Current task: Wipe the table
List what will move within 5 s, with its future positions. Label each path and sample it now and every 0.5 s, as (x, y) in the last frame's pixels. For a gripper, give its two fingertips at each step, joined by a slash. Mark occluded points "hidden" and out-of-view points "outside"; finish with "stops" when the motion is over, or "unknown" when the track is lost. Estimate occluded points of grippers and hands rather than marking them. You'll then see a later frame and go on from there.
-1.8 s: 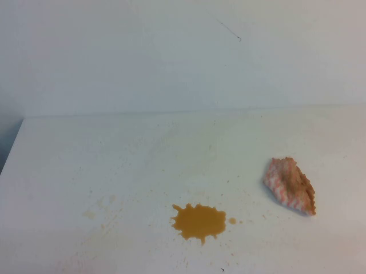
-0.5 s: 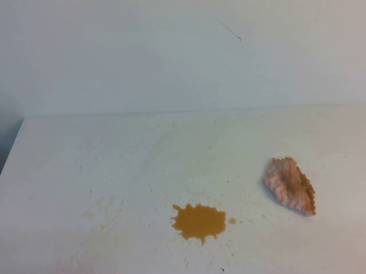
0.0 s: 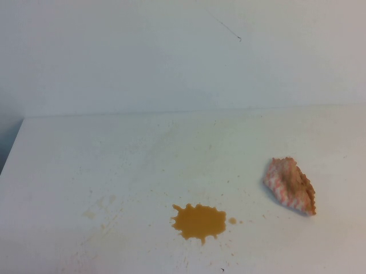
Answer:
pink patterned cloth: (290, 185) (290, 185) (290, 185) (290, 185) (290, 185) (290, 185) (291, 185) (289, 172) (254, 189) (210, 215) (188, 203)
black robot gripper: outside outside outside outside (331, 158)/(328, 148) (300, 176)/(297, 164) (293, 194)/(291, 184) (292, 184)/(290, 177) (258, 201)/(257, 195) (216, 228)/(215, 222) (194, 217)/(192, 210)

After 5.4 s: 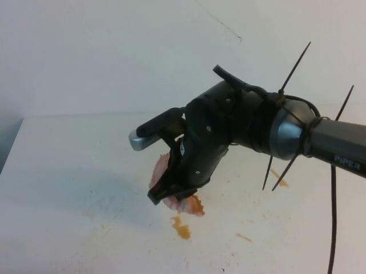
pink patterned cloth: (174, 186) (160, 224) (195, 210) (191, 215) (145, 254) (176, 267) (274, 201) (321, 168) (290, 150) (265, 163) (292, 151)
black robot gripper: (180, 200)/(178, 194) (166, 237)/(165, 231) (201, 221)/(200, 215) (197, 228)/(196, 222) (153, 271)/(152, 263) (186, 273)/(184, 273) (281, 214)/(280, 208) (326, 181)/(324, 174) (294, 163)/(292, 156) (269, 175)/(266, 168) (298, 164)/(295, 158)

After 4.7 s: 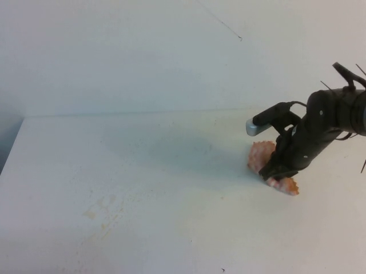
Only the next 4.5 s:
pink patterned cloth: (271, 167) (306, 140) (298, 162) (276, 201) (272, 209) stops
black robot gripper: (276, 179)/(274, 173) (312, 154)/(310, 147) (304, 175)/(302, 168) (307, 166)/(304, 155) (340, 131)/(336, 118) (341, 141)/(337, 127) outside outside outside outside

